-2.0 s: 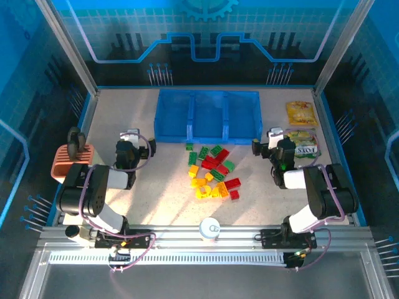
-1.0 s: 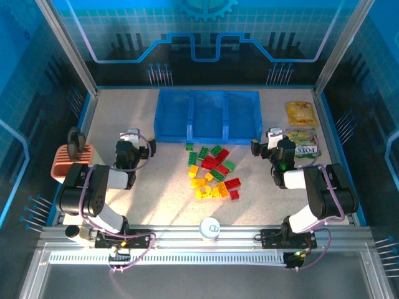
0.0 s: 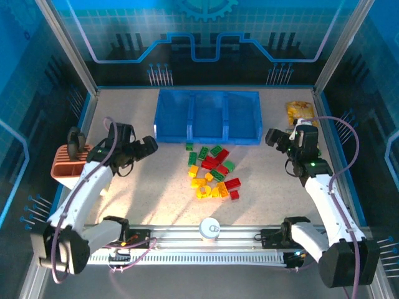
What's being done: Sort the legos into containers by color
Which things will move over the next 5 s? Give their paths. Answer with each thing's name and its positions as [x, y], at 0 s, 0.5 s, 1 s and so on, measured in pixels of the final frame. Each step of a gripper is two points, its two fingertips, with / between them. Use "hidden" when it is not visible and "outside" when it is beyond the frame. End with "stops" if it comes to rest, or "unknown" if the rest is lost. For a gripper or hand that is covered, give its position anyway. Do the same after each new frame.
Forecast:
robot's left gripper: [133, 157]/[153, 146] [150, 173]/[172, 171] [177, 186]/[195, 189] [188, 190]/[204, 194] [195, 191]/[210, 195] [197, 191]/[208, 195] [192, 193]/[202, 196] [189, 192]/[204, 196] [192, 192]/[202, 194] [189, 183]/[198, 185] [165, 154]/[175, 153]
robot's right gripper: [272, 132]/[293, 140] [246, 146]/[264, 150] [234, 173]/[251, 173] [236, 178]/[252, 179] [238, 183]/[254, 184] [238, 185]/[254, 186] [242, 187]/[257, 189] [242, 188]/[257, 189] stops

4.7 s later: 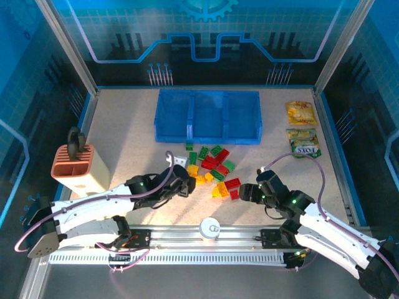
robot's left gripper: [183, 178]/[192, 180] [163, 143]/[173, 143] [168, 129]/[176, 127] [167, 128]/[182, 125] [159, 139]/[175, 136] [153, 168]/[169, 165] [149, 174]/[165, 171] [148, 175]/[164, 172] [147, 175]/[163, 172] [146, 176]/[162, 173] [144, 182]/[160, 179]
robot's right gripper: [242, 190]/[257, 191] [241, 190]/[256, 192] [240, 191]/[255, 193] [241, 193]/[256, 195] [234, 194]/[249, 194] [213, 191]/[225, 187] [211, 192]/[223, 187] [208, 194]/[219, 189] [207, 198]/[217, 194] [199, 188]/[205, 185] [171, 135]/[177, 132]

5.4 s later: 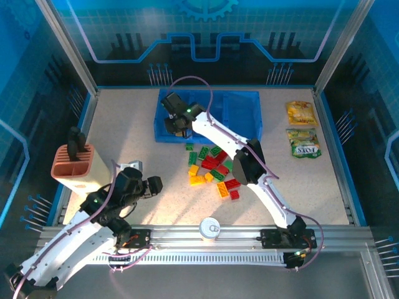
long green lego: [193, 159] [193, 159] [193, 159] [193, 159] hidden hidden hidden hidden hidden hidden [213, 130]
robot's left gripper: [143, 185]/[159, 182] [143, 184]/[158, 181] [146, 183]/[161, 179] [166, 168]/[181, 167] [186, 157]/[198, 157] [186, 161]/[196, 162] [188, 162]/[195, 163] [191, 142]/[197, 142] [205, 123]/[212, 124] [204, 123]/[213, 124] [201, 120]/[213, 122]
robot's right gripper: [170, 128]/[176, 126] [165, 130]/[178, 126] [160, 117]/[175, 112] [194, 133]/[209, 128] [232, 158]/[246, 156] [240, 165]/[254, 164] [241, 167]/[254, 167] [239, 171]/[253, 171] [242, 176]/[255, 176] [245, 181]/[258, 181] [242, 188]/[256, 187]

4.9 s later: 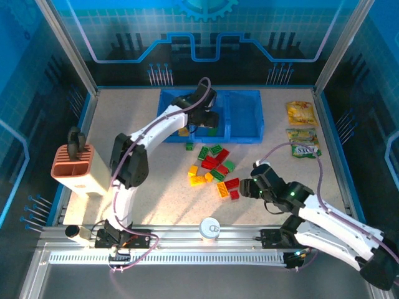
small red lego: [234, 195] hidden hidden hidden hidden hidden [236, 131] stops
robot's left gripper: [201, 121]/[214, 123] [185, 133]/[198, 134] [167, 158]/[179, 159] [161, 177]/[174, 177] [164, 183]/[176, 183] [159, 184]/[171, 184] [160, 184]/[176, 184] [176, 161]/[193, 162] [186, 148]/[201, 151] [185, 149]/[199, 151] [182, 147]/[195, 148]
robot's right gripper: [243, 185]/[257, 184] [234, 196]/[248, 193] [230, 198]/[242, 195] [232, 183]/[238, 182] [242, 131]/[249, 131] [238, 125]/[246, 125] [237, 122]/[251, 122] [233, 153]/[247, 153] [246, 170]/[259, 171] [251, 179]/[263, 180] [251, 180]/[262, 181]

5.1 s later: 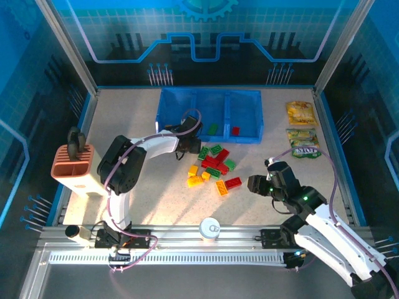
robot's left gripper: [183, 146]/[195, 148] [186, 147]/[192, 148] [190, 134]/[196, 135] [199, 121]/[211, 123] [181, 113]/[192, 113] [173, 125]/[182, 124] [172, 132]/[180, 131] [167, 132]/[180, 131] [180, 151]/[196, 152] [183, 170]/[197, 171] [186, 172]/[194, 173]
robot's right gripper: [250, 180]/[262, 181] [250, 180]/[261, 181] [250, 181]/[261, 183] [253, 182]/[263, 183] [253, 183]/[264, 184] [250, 183]/[261, 184] [249, 183]/[260, 184] [248, 185]/[259, 186] [245, 185]/[257, 186] stops

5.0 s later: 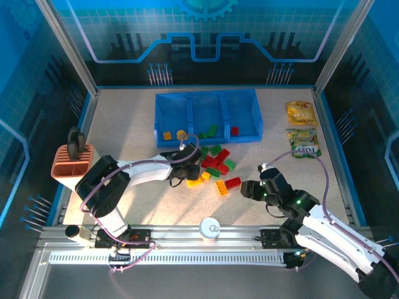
long yellow lego: [195, 181] [195, 181] [195, 181] [195, 181] [195, 181] [195, 181] hidden [190, 175] [177, 153] [172, 126] [173, 130]
robot's left gripper: [186, 172]/[195, 173] [180, 157]/[188, 158] [168, 125]/[176, 124] [164, 123]/[180, 122] [172, 167]/[189, 170] [182, 181]/[198, 187] [187, 181]/[200, 186] [184, 179]/[191, 182] [169, 160]/[175, 160] [167, 130]/[173, 130] [163, 126]/[178, 125]
robot's right gripper: [243, 186]/[255, 187] [243, 186]/[255, 187] [244, 187]/[255, 188] [247, 190]/[258, 191] [242, 189]/[256, 189] [239, 188]/[252, 189] [239, 189]/[253, 190] [238, 189]/[252, 190] [238, 189]/[251, 190] [238, 192]/[251, 193] [238, 194]/[251, 195]

